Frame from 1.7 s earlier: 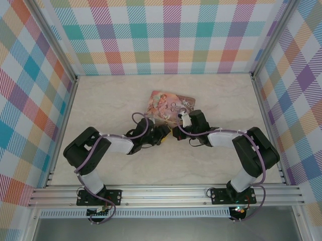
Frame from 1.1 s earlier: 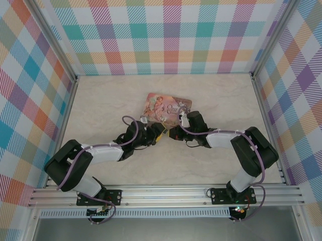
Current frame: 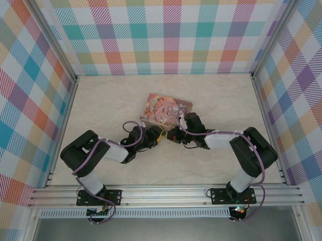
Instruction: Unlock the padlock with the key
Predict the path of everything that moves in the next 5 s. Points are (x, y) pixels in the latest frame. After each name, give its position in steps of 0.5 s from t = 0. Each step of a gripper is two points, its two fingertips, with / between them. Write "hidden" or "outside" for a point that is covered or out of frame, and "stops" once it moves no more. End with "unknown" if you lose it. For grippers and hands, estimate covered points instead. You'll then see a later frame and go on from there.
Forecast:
robot's right gripper: (166, 137)/(166, 137) (165, 137)/(165, 137) (164, 136)/(166, 137) (171, 134)/(177, 134) (170, 140)/(179, 126) (171, 143)/(175, 131) (167, 137)/(169, 131) (165, 134)/(167, 130) (166, 133)/(167, 131) (166, 130)/(166, 130) (166, 133)/(166, 133)

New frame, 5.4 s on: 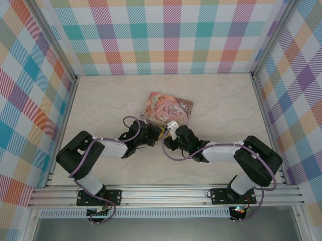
pink illustrated tin box: (167, 113) (167, 112) (168, 111) (166, 110) (161, 108) (157, 105) (157, 105) (158, 105) (159, 105) stops
small blue padlock: (166, 130) (165, 129) (164, 129) (164, 128) (161, 125) (158, 122) stops
small metal key: hidden hidden (166, 133) (165, 131) (162, 129) (159, 126) stops
robot's left gripper: (163, 131)/(163, 131) (163, 131)/(163, 130) (160, 134)/(165, 129) (144, 127)/(153, 121) (130, 125)/(140, 118) (124, 124)/(134, 115) (124, 120)/(133, 110) (133, 113)/(141, 103) (138, 114)/(146, 105) stops
robot's right gripper: (164, 138)/(169, 134) (176, 130)/(187, 126) (183, 123)/(197, 124) (180, 114)/(192, 119) (173, 104)/(183, 110) (172, 96)/(183, 100) (174, 120)/(185, 121) (164, 128)/(172, 126) (163, 125)/(169, 124) (162, 124)/(167, 123) (159, 125)/(163, 124)

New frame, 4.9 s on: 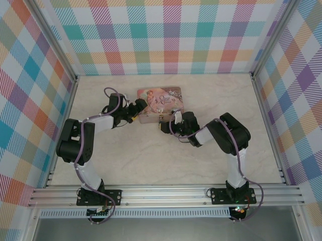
robot's left gripper: (139, 114)/(147, 105) (139, 114)/(147, 105) (134, 110)/(143, 102) (137, 101)/(147, 94) (147, 102)/(157, 96) (148, 103)/(158, 98) (150, 105)/(160, 100) stops
robot's right gripper: (160, 125)/(164, 124) (161, 124)/(162, 124) (164, 125)/(166, 125) (162, 125)/(166, 125) (161, 124)/(165, 125) (166, 116)/(171, 118) (170, 120)/(175, 121) (166, 121)/(171, 123) (164, 120)/(167, 122) stops

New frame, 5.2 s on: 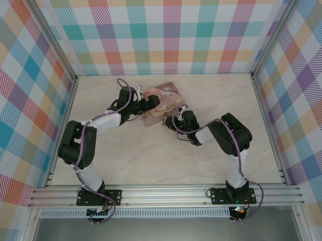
pink illustrated tin box: (163, 104) (161, 104) (159, 103) (157, 103) (157, 103) (156, 103) (157, 103) (159, 103) (162, 104) (165, 105) (165, 105)
small blue padlock: (166, 119) (167, 117) (169, 115) (169, 113) (170, 113) (170, 112) (171, 112) (172, 113) (173, 115) stops
small metal key: (164, 124) (165, 122) (167, 120) (168, 118) (169, 117) (169, 116) (170, 117) (171, 118) (171, 119) stops
robot's left gripper: (150, 107)/(160, 102) (154, 110)/(163, 105) (154, 110)/(164, 106) stops
robot's right gripper: (166, 120)/(167, 120) (169, 118)/(170, 118) (170, 116)/(171, 116) (171, 114)/(172, 115) (172, 112)/(173, 113) (172, 111)/(173, 111) (173, 111)/(174, 111) (173, 112)/(175, 113) (178, 116)/(183, 119) (182, 116)/(187, 119) (176, 118)/(180, 121)

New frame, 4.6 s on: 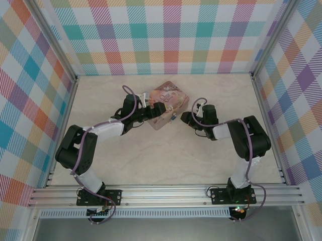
pink illustrated tin box: (165, 105) (165, 105) (165, 105) (165, 105) (164, 105) (163, 104) (162, 105) (161, 106) (160, 106) (160, 108) (159, 110)
robot's left gripper: (155, 112)/(165, 108) (155, 112)/(165, 108) (155, 112)/(165, 108) (155, 112)/(165, 108) (155, 112)/(165, 108) (155, 112)/(165, 108) (155, 112)/(165, 108) (150, 111)/(161, 106) (148, 96)/(160, 91) (159, 101)/(172, 99) (159, 109)/(172, 107)
robot's right gripper: (181, 116)/(185, 119) (176, 118)/(179, 120) (177, 114)/(179, 115) (177, 115)/(179, 116) (176, 114)/(178, 116) (178, 106)/(180, 108) (180, 114)/(182, 116) (178, 116)/(181, 118) (179, 117)/(181, 119) (180, 118)/(183, 120) (178, 121)/(181, 122)

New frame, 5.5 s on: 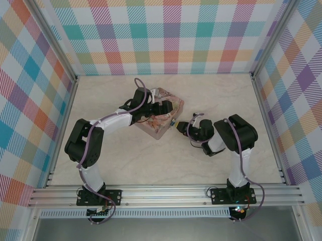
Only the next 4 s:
robot's right gripper: (177, 123)/(179, 125) (176, 120)/(177, 121) (175, 119)/(176, 121) (174, 119)/(176, 120) (174, 119)/(176, 120) (173, 119)/(174, 120) (173, 118)/(173, 119) (178, 115)/(179, 115) (174, 121)/(176, 123)

